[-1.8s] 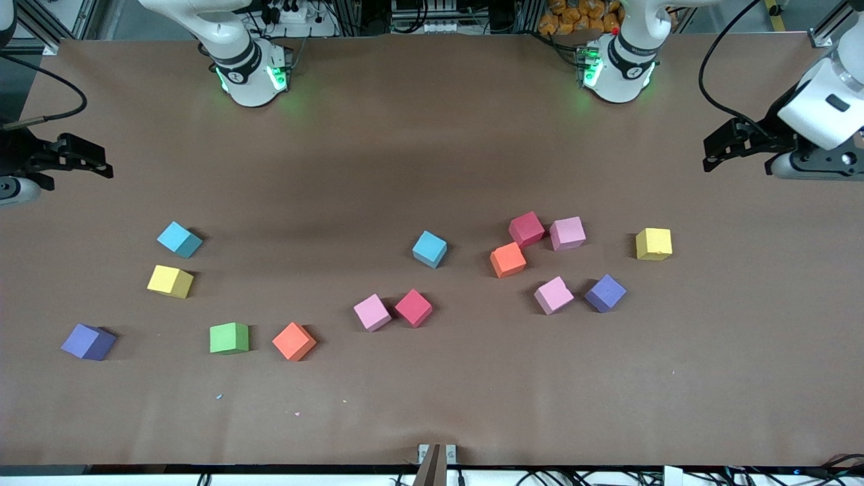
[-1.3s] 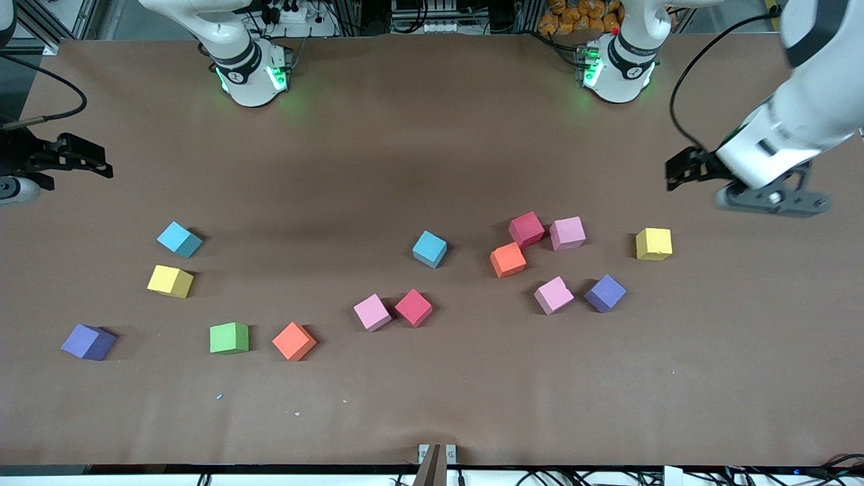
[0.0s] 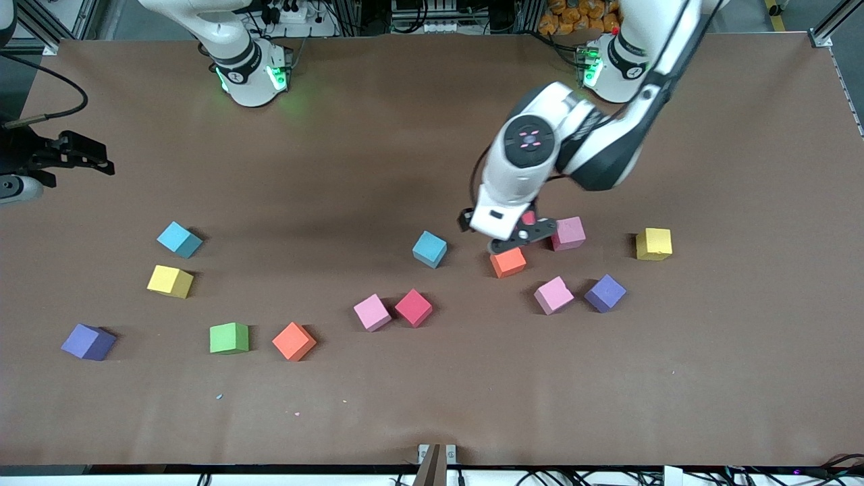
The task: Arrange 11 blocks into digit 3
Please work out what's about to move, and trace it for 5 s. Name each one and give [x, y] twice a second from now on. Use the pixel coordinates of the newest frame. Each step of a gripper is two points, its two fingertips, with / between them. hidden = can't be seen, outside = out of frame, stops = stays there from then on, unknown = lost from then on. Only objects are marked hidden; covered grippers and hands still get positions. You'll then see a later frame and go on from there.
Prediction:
light blue cube: [429, 248] [429, 248] [429, 248] [429, 248] [429, 248] [429, 248] [419, 224] [418, 184] [423, 169] stops
robot's left gripper: [471, 229]/[509, 214] [427, 247]/[453, 221] [421, 254]/[442, 226] [419, 258]/[439, 231] [419, 259]/[439, 232] [423, 258]/[439, 238] [406, 233]/[423, 221] [401, 178]/[420, 170] [412, 167]/[432, 166] stops

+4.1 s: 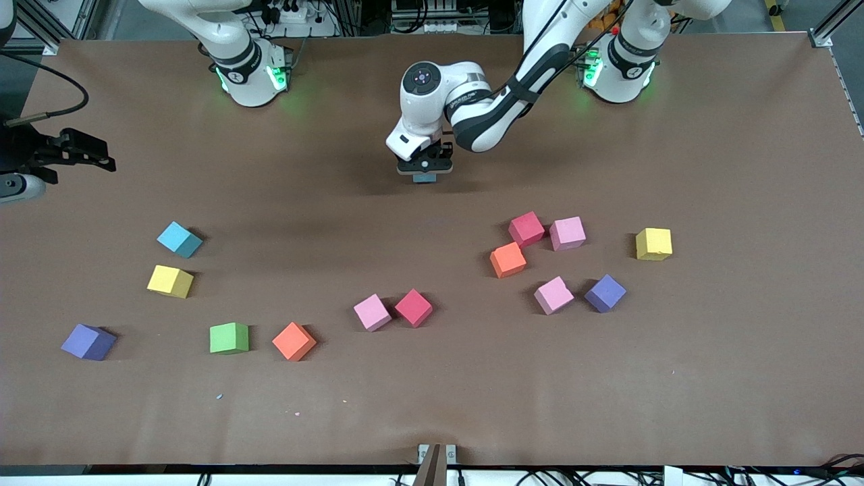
robot's left gripper: [413, 167]/[433, 166] [414, 167]/[434, 167] [414, 167]/[434, 167] [411, 168]/[433, 169] [400, 169]/[433, 169] [409, 172]/[445, 170] [466, 235]/[502, 222] [505, 270]/[540, 259] [495, 267]/[529, 257] [493, 263]/[523, 255] [499, 269]/[520, 263]
robot's right gripper: [60, 177]/[113, 166] [60, 177]/[113, 166] [60, 177]/[113, 166] [63, 178]/[116, 166] [76, 181]/[128, 166] [114, 210]/[156, 178] [136, 253]/[161, 207] [152, 264]/[161, 215] [175, 266]/[172, 218] [192, 288]/[188, 244] [205, 326]/[203, 286]

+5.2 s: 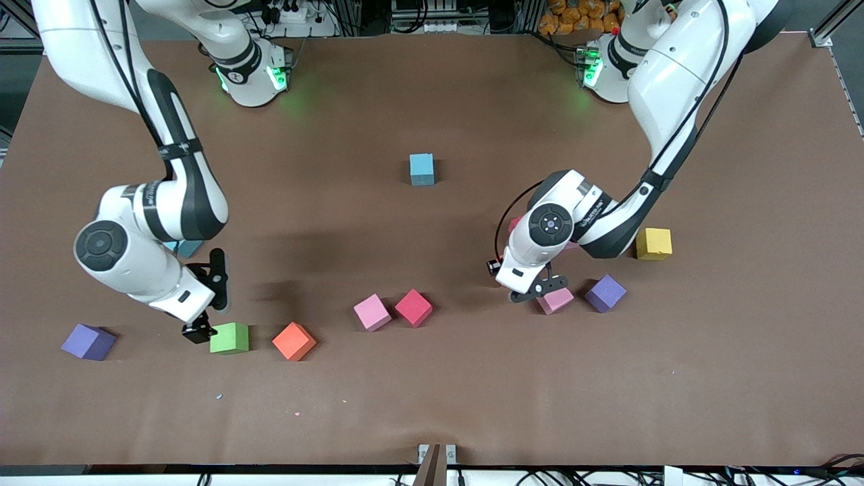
green cube: [229, 337] [229, 337] [229, 337] [229, 337] [230, 337] [231, 337] [232, 336] [238, 332] [252, 314] [280, 280] [317, 245]
robot's right gripper: [211, 333]/[209, 294] [218, 348]/[215, 313] [216, 350]/[212, 316] [217, 357]/[213, 323] [222, 357]/[219, 324] [221, 358]/[217, 325] [225, 354]/[222, 332] [230, 353]/[228, 335] [242, 334]/[238, 316] [272, 297]/[268, 278] [310, 259]/[306, 239]

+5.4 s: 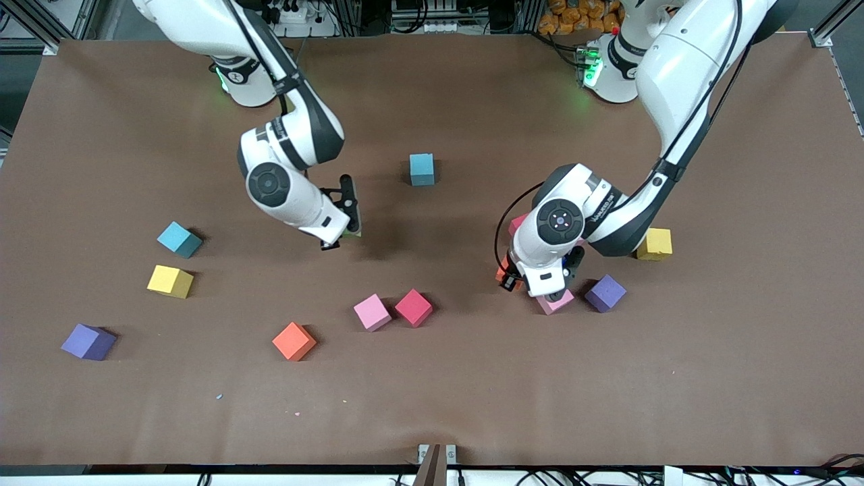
green cube: [347, 221] [367, 205] [387, 189] [394, 180] [397, 174] stops
orange cube: [512, 273] [507, 255] [503, 238] [490, 214] [473, 188] [466, 179] [464, 177] [463, 175] [460, 172] [457, 168] [454, 166]
robot's left gripper: [507, 280]/[518, 260] [517, 274]/[522, 250] [505, 254]/[508, 230] [485, 222]/[487, 200] [469, 200]/[471, 179] [462, 191]/[464, 170] [463, 188]/[465, 168] [462, 188]/[464, 168] [459, 183]/[461, 163] [457, 182]/[459, 162] [449, 176]/[449, 156]
robot's right gripper: [337, 237]/[334, 218] [372, 213]/[369, 195] [381, 199]/[379, 181] [383, 193]/[381, 176] [388, 187]/[385, 170] [387, 188]/[384, 171] [392, 185]/[389, 169] [392, 185]/[389, 168] [391, 190]/[386, 162] stops

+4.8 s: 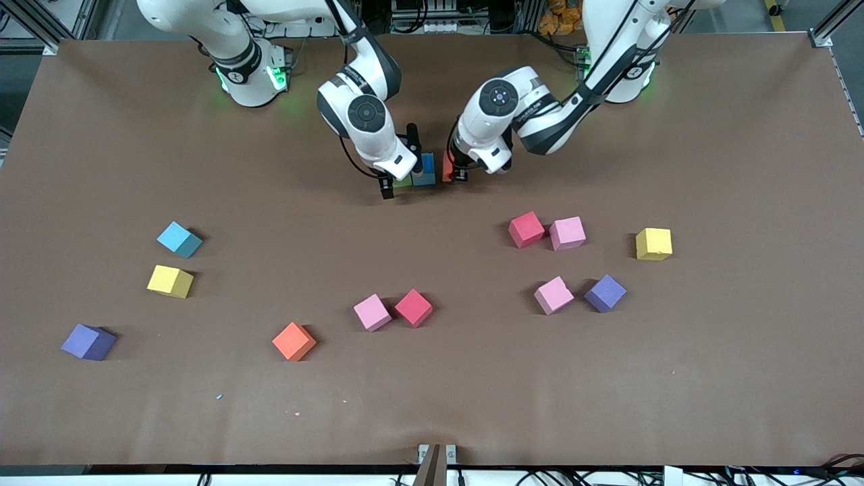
robot's right gripper: [388, 192]/[384, 161] [383, 191]/[379, 160] [372, 195]/[368, 162] [356, 213]/[353, 179] [345, 234]/[345, 198] [341, 244]/[342, 207] [328, 268]/[333, 230] [317, 294]/[325, 254] [302, 305]/[317, 266] [274, 322]/[299, 285] [268, 341]/[296, 306]

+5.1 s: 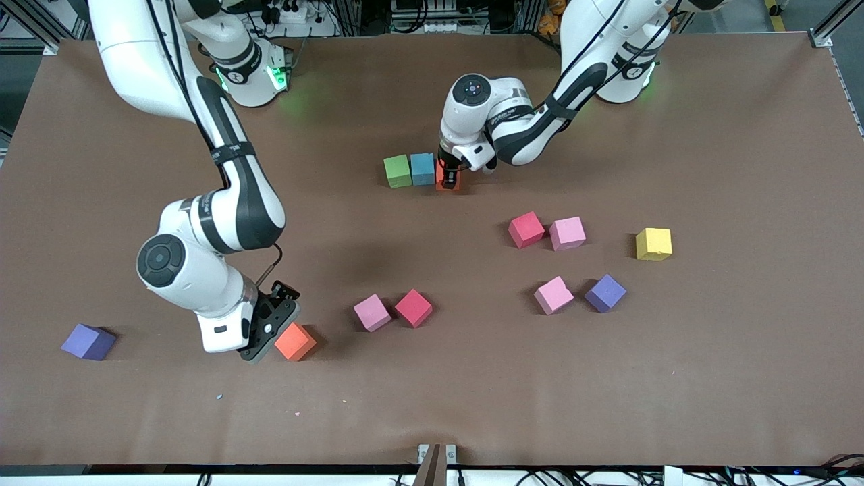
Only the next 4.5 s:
robot's right gripper: [266, 346]/[295, 312] [268, 346]/[298, 316] [272, 353]/[302, 325] [276, 359]/[306, 331] [279, 362]/[308, 334] [280, 361]/[309, 334] [284, 360]/[310, 337] [289, 358]/[308, 341] [292, 358]/[309, 343] [291, 340]/[310, 325]

